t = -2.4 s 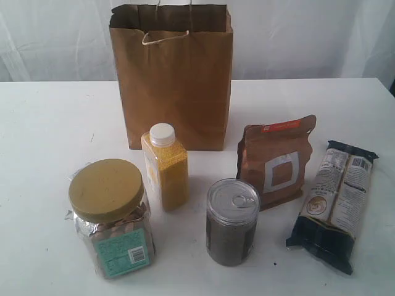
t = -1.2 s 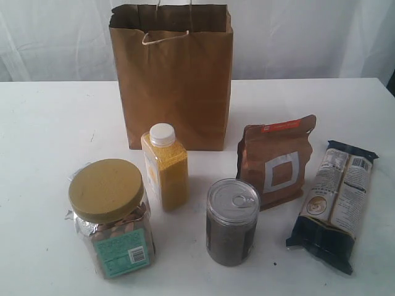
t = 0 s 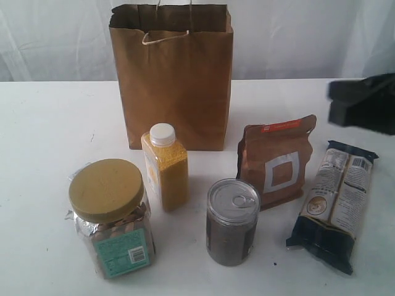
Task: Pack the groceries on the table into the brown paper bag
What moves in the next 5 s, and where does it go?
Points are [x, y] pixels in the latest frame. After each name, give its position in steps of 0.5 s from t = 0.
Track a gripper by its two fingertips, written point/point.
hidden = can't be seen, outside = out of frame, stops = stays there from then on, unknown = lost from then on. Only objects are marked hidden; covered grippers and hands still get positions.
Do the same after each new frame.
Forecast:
dark can with silver pull-tab lid: [232, 222] [232, 222] [232, 222] [232, 222] [232, 222] [232, 215] [230, 211] [243, 128] [257, 45] hidden hidden
robot's right gripper: [332, 86]/[332, 86] [255, 236]/[255, 236] [273, 246]/[275, 243] [242, 295]/[281, 245] [234, 272]/[271, 221] [211, 230]/[250, 185] [203, 225]/[238, 190] [195, 233]/[220, 201] [241, 35]/[274, 37] outside outside

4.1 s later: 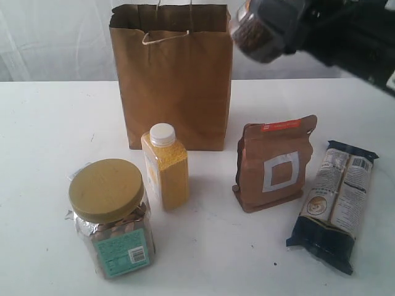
dark can with silver pull-tab lid: [259, 28] hidden hidden hidden [231, 2] [233, 5] [240, 2] hidden hidden hidden hidden
robot's right gripper: outside outside outside outside outside outside outside outside outside outside [238, 9]/outside

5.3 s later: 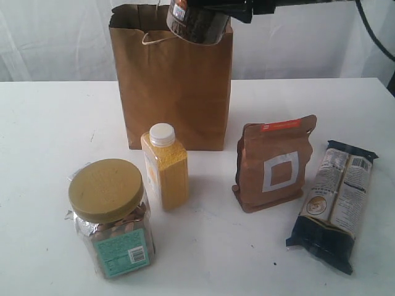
dark can with silver pull-tab lid: [199, 12] [170, 32] [176, 15] [178, 7] [182, 5] [181, 3] [192, 2] hidden hidden hidden hidden
robot's right gripper: outside [152, 32]/[170, 1] [152, 4]/outside outside [170, 4]/outside [167, 4]/outside outside outside outside outside outside

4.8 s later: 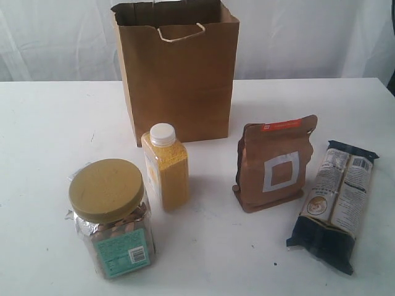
dark can with silver pull-tab lid: hidden hidden hidden [213, 5] [209, 8] [202, 10] [202, 9] [200, 20] hidden hidden hidden
brown paper bag: [177, 72] [177, 72] [178, 72] [180, 72] [182, 72] [181, 73] [175, 72] [174, 71] [170, 67] stops
robot's right gripper: outside outside outside outside [199, 18]/[214, 10] [189, 20]/[206, 6] [192, 8]/outside [188, 4]/outside [187, 4]/outside [194, 7]/outside outside

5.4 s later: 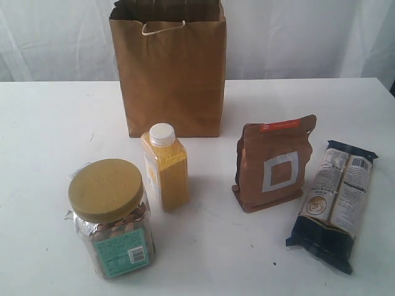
clear nut jar with gold lid: [112, 218] [112, 218] [112, 218] [112, 218] [112, 218] [112, 218] [112, 218] [112, 218] [112, 218] [104, 220] [87, 227]
robot's left gripper: outside outside outside outside outside outside outside [8, 193]/[14, 195] [66, 230]/[107, 218] [53, 223]/[100, 237] [46, 218]/[94, 237]
robot's right gripper: outside outside outside outside outside outside outside [334, 216]/[334, 216] [205, 202]/[205, 202] [141, 217]/[141, 217] [116, 242]/[116, 242]

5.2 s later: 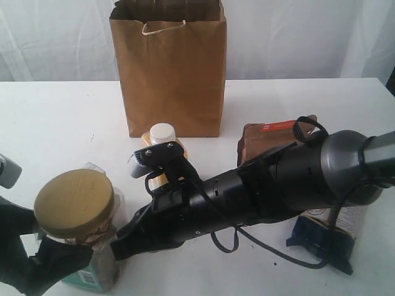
clear nut jar with gold lid: [81, 229] [67, 220] [54, 211] [46, 208] [46, 200] [48, 191] [44, 186] [39, 182] stops
robot's left gripper: [47, 224]/[94, 248] [28, 233]/[81, 246] [6, 214]/[64, 222] [4, 226]/[63, 233] [7, 225]/[48, 226] [28, 228]/[31, 228] outside/[10, 201] outside/[38, 219] [61, 261]/[98, 265] [18, 269]/outside [4, 221]/[50, 226]
robot's right gripper: [119, 240]/[119, 240] [87, 234]/[87, 234] [88, 214]/[88, 214] [100, 182]/[100, 182] [91, 196]/[91, 196] [85, 209]/[85, 209] [93, 198]/[93, 198] [95, 199]/[95, 199] [99, 200]/[99, 200] [103, 198]/[103, 198] [105, 196]/[105, 195]

